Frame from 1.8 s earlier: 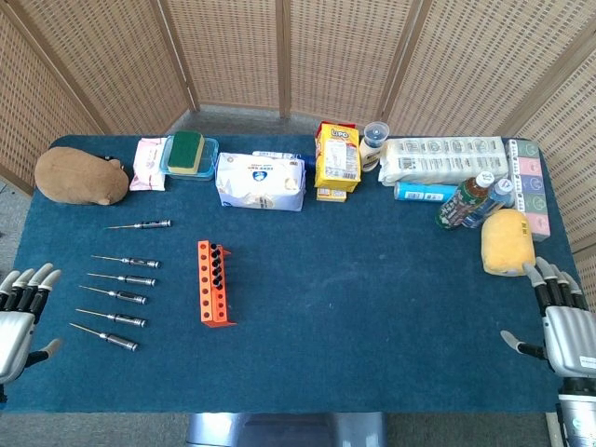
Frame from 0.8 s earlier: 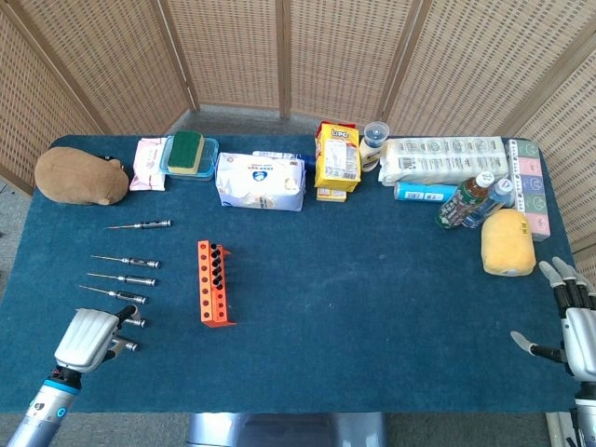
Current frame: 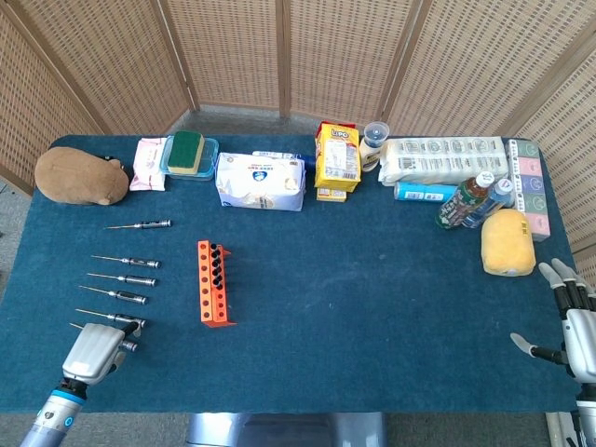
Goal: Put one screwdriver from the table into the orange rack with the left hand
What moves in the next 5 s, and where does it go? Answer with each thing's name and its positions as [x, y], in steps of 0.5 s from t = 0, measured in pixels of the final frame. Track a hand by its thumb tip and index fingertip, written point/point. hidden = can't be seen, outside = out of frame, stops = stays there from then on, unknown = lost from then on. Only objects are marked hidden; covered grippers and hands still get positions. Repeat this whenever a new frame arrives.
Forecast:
black and silver screwdriver: [108, 337] [108, 337] [108, 337] [108, 337] [108, 337] [110, 335] [114, 332] [118, 328] [127, 323] [150, 316] [160, 323]
left robot hand: [124, 354]/[138, 333] [126, 353]/[139, 332] [123, 351]/[136, 333] [124, 348]/[135, 334] [126, 348]/[136, 337] [127, 348]/[135, 340] [125, 346]/[133, 339] [122, 341]/[130, 333] [123, 333]/[129, 325] [128, 327]/[138, 318] [138, 330]/[147, 321]

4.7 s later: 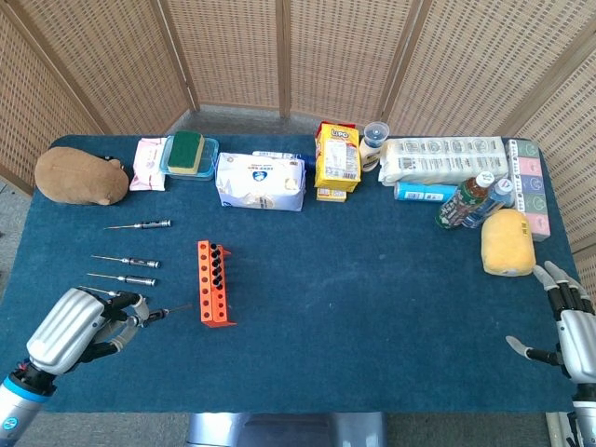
black and silver screwdriver: [157, 315] [161, 328] [164, 315] [170, 309] [176, 312] [177, 311] [178, 311] [182, 313] [183, 313] [185, 312] [192, 311]
left robot hand: [135, 324]/[144, 316] [140, 333]/[149, 324] [145, 321]/[155, 311] [154, 315]/[163, 305] [159, 315]/[169, 305] [162, 315]/[171, 306] [163, 315]/[171, 306] [166, 318]/[174, 308] [167, 317]/[175, 307] [170, 315]/[179, 305] [181, 313]/[190, 305]

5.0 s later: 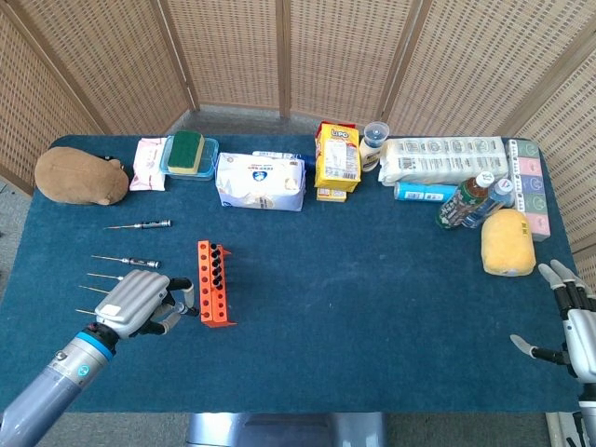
black and silver screwdriver: [192, 311] [195, 310] [198, 310] [201, 311] [203, 311] [204, 311] [204, 312] [205, 314] [204, 318] stops
left robot hand: [181, 313]/[190, 305] [184, 312]/[193, 304] [187, 312]/[196, 303] [189, 312]/[199, 303] [192, 312]/[202, 304] [194, 313]/[203, 305] [194, 314]/[204, 304] [194, 314]/[205, 302] [194, 311]/[207, 294] [195, 323]/[220, 279] [194, 335]/[229, 277]

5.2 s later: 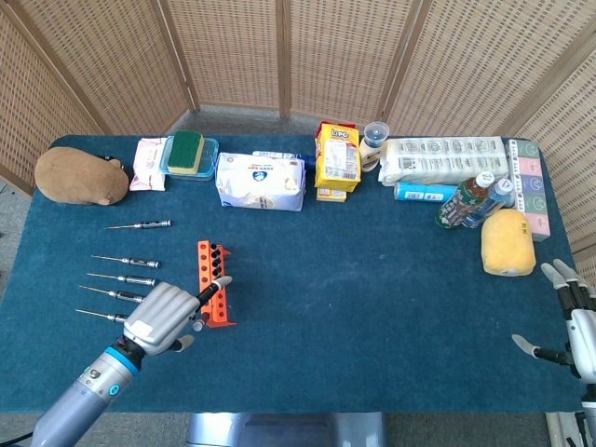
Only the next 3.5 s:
left robot hand: [193, 338]/[231, 279] [198, 330]/[232, 270] [194, 324]/[226, 264] [196, 330]/[231, 269] [200, 323]/[235, 263] [197, 317]/[230, 255] [194, 309]/[223, 244] [179, 304]/[203, 235]

